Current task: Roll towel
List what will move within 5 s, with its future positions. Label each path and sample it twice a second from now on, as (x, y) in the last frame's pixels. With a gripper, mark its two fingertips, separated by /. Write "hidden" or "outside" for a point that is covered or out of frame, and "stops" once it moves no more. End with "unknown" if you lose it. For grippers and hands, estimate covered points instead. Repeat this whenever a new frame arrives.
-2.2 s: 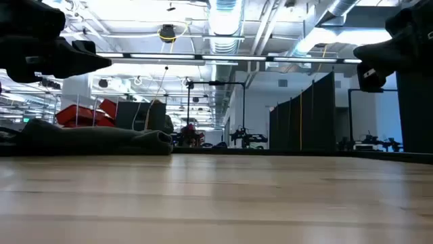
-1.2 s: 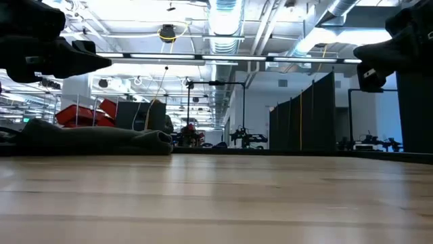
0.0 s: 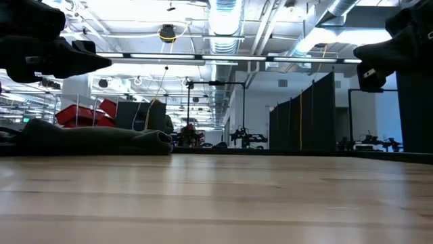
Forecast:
left gripper: (112, 62)/(110, 64) (112, 62)/(110, 64) (112, 62)/(110, 64) (112, 61)/(110, 64) (112, 60)/(110, 63) (112, 53)/(111, 56) (113, 42)/(112, 45) stops
right gripper: (353, 51)/(354, 54) (354, 50)/(355, 54) (354, 50)/(355, 54) (349, 52)/(351, 56) (342, 55)/(344, 58) outside outside (230, 27)/(234, 31) (171, 81)/(178, 86) (148, 131)/(156, 135) (157, 127)/(162, 128)

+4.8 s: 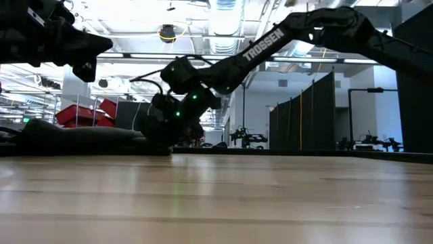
dark gray towel: (88, 140) (100, 135) (187, 139) (225, 152) (233, 153) (236, 154) (237, 154) (237, 154) (237, 154) (240, 154) (251, 153)
left gripper: (113, 42)/(112, 45) (113, 38)/(112, 41) (112, 43)/(111, 47) (111, 60)/(111, 64) (111, 60)/(111, 63) (113, 65)/(113, 68) (116, 83)/(116, 86) (116, 113)/(111, 117) (120, 134)/(107, 138) (132, 145)/(115, 145) (150, 136)/(145, 137)
right gripper: (150, 144)/(156, 146) (166, 101)/(170, 102) (263, 101)/(269, 103) (353, 156)/(361, 158) (368, 151)/(376, 150) (384, 122)/(393, 119) (357, 107)/(363, 107) (299, 119)/(307, 121) (276, 133)/(285, 134) (278, 137)/(285, 138) (281, 133)/(287, 134)

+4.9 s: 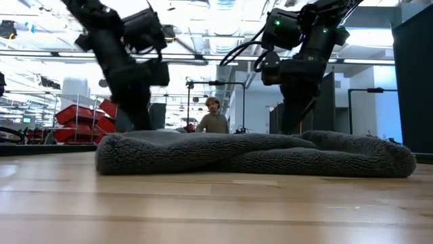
dark gray towel: (252, 154) (249, 152) (246, 155) (235, 148) (225, 142) (222, 140) (220, 137) (213, 132) (191, 115) (169, 98) (154, 108)
left gripper: (149, 140)/(144, 141) (152, 121)/(147, 121) (131, 146)/(114, 148) (144, 110)/(134, 110) (154, 79)/(149, 79) (148, 72)/(143, 73) (143, 66)/(137, 66) (138, 60)/(133, 60) outside outside outside
right gripper: (282, 134)/(288, 135) (277, 129)/(283, 131) (281, 129)/(286, 130) (270, 123)/(275, 124) (261, 118)/(266, 121) (259, 121)/(272, 125) (257, 123)/(277, 129) (256, 121)/(281, 128) (260, 100)/(279, 104) (264, 78)/(277, 80) (253, 121)/(269, 124)

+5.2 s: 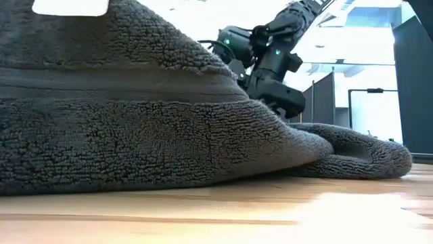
dark gray towel: (152, 112) (223, 119) (244, 119) (239, 129) (234, 140) (251, 105) (263, 68) (239, 67) (232, 65) (228, 67) (224, 70)
left gripper: outside (117, 35)/(111, 35) (105, 10)/(98, 11) (92, 30)/(85, 30) (79, 50)/(72, 50) outside outside outside outside outside outside
right gripper: (250, 139)/(265, 141) (267, 70)/(275, 71) (294, 77)/(302, 78) (283, 95)/(291, 96) (272, 113)/(280, 114) outside outside outside outside outside outside

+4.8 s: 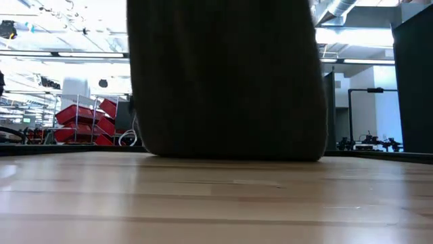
dark gray towel: (227, 68) (220, 75) (206, 17) (229, 34) (251, 51) (274, 68) (235, 82) (229, 91) (243, 118) (272, 132) (277, 141)
left gripper: outside outside outside outside outside outside outside outside (145, 33)/(139, 33) (185, 77)/(181, 78) (191, 99)/(187, 100)
right gripper: outside outside outside outside outside outside outside outside (394, 28)/(401, 29) (325, 84)/(329, 85) (320, 110)/(325, 110)

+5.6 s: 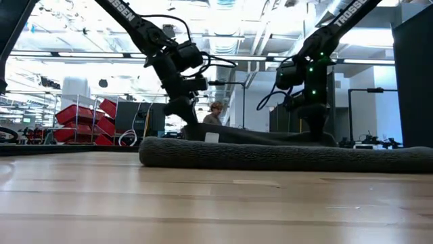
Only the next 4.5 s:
dark gray towel: (284, 152) (290, 156) (290, 156) (290, 156) (290, 155) (290, 155) (292, 156) (298, 155) stops
left gripper: (198, 126)/(194, 127) (194, 131)/(191, 130) (198, 126)/(196, 123) (208, 145)/(199, 144) (210, 148)/(201, 148) (210, 148)/(203, 148) (221, 137)/(218, 137) (219, 139)/(215, 140) (227, 138)/(223, 139) (218, 147)/(212, 148)
right gripper: (315, 140)/(319, 140) (313, 140)/(317, 140) (309, 122)/(314, 120) (314, 143)/(324, 143) (308, 141)/(314, 141) (311, 139)/(316, 140) (315, 146)/(319, 146) (318, 143)/(323, 143) (319, 120)/(327, 121) (381, 157)/(392, 158)

